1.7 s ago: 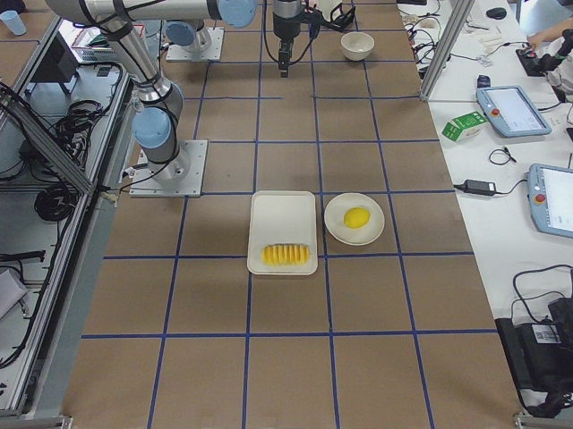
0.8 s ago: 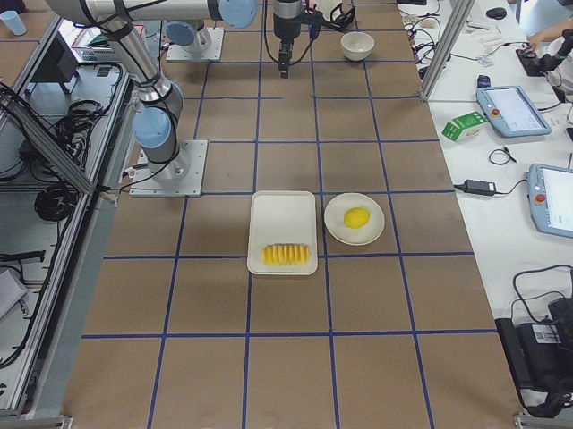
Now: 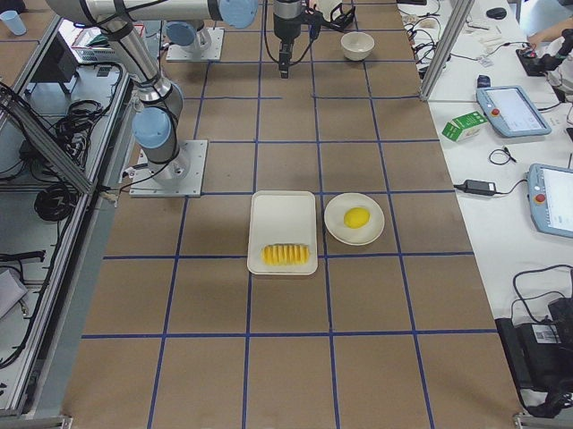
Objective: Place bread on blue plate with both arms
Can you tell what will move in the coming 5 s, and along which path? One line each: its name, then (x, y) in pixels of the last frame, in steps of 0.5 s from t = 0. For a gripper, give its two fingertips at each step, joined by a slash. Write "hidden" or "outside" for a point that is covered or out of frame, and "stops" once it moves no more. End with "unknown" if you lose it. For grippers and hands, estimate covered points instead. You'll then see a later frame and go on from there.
yellow ridged bread: (286, 255) (286, 255) (286, 255) (286, 255) (286, 255) (286, 255) (286, 255) (286, 255) (286, 254) (285, 245) (284, 228)
robot's right gripper: (289, 59)/(285, 78) (288, 72)/(284, 90) (293, 113)/(288, 134) (285, 157)/(281, 181) (286, 202)/(285, 227) (286, 229)/(285, 255) (286, 241)/(286, 266) (286, 242)/(285, 267) (286, 244)/(285, 265) (285, 250)/(285, 254) (285, 230)/(284, 234)

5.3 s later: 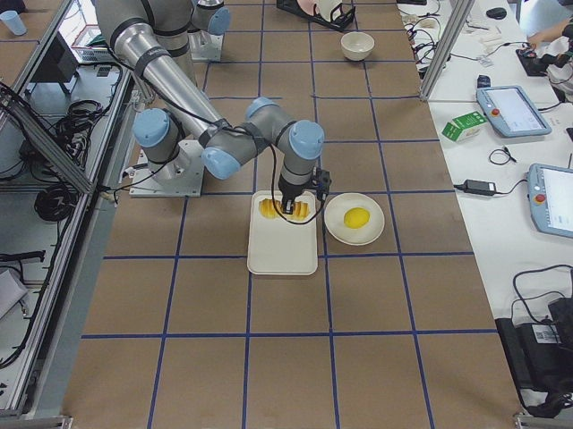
yellow ridged bread: (284, 209) (289, 185) (293, 161) (296, 150) (297, 143) (298, 135) (306, 118) (316, 101) (327, 84) stops
blue plate: hidden hidden (328, 2) (327, 25) (327, 57) (327, 88) stops
robot's left gripper: outside outside outside (317, 22)/(317, 22) (317, 58)/(317, 58) (314, 77)/(314, 77) (317, 65)/(322, 68) (324, 28)/(337, 33) outside outside outside
robot's right gripper: (285, 209)/(284, 212) (290, 173)/(290, 176) (295, 157)/(295, 160) (293, 152)/(292, 154) (296, 142)/(296, 145) (299, 133)/(299, 135) (306, 115)/(306, 117) (317, 98)/(317, 100) (327, 82)/(328, 84) stops

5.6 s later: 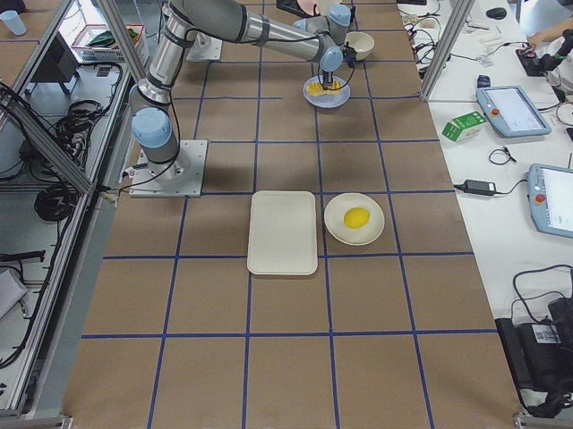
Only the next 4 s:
robot's right gripper: (324, 87)/(324, 90) (324, 79)/(326, 92) (335, 70)/(337, 85) (340, 67)/(339, 84) (321, 53)/(317, 71) (305, 54)/(301, 71) (305, 58)/(300, 76) stops

